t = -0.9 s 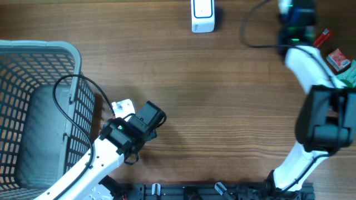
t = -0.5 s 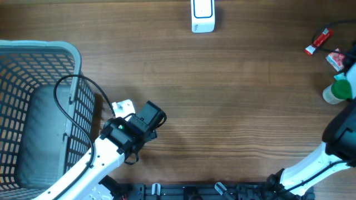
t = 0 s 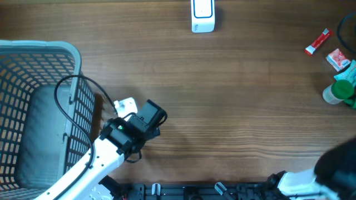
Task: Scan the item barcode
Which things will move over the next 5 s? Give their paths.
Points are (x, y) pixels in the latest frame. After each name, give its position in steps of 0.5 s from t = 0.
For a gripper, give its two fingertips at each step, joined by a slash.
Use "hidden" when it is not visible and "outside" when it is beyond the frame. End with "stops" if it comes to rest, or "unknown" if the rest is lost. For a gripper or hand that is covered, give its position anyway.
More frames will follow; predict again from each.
robot's left gripper: (120, 134)/(148, 124) (106, 124)/(135, 113) stops
robot's right gripper: outside outside (256, 43)/(286, 33) (272, 107)/(304, 116) (265, 92)/(303, 80) (267, 105)/(307, 93) (258, 107)/(296, 94) (251, 105)/(283, 94) (250, 106)/(279, 100) (249, 106)/(280, 99) (253, 105)/(283, 100)

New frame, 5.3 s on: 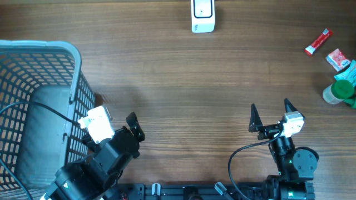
robot's left gripper: (104, 126)/(133, 114) (104, 126)/(133, 114) (120, 96)/(145, 86) (117, 79)/(148, 91) (122, 101)/(149, 112) (99, 105)/(130, 107) (93, 106)/(123, 105) (94, 108)/(121, 104) stops

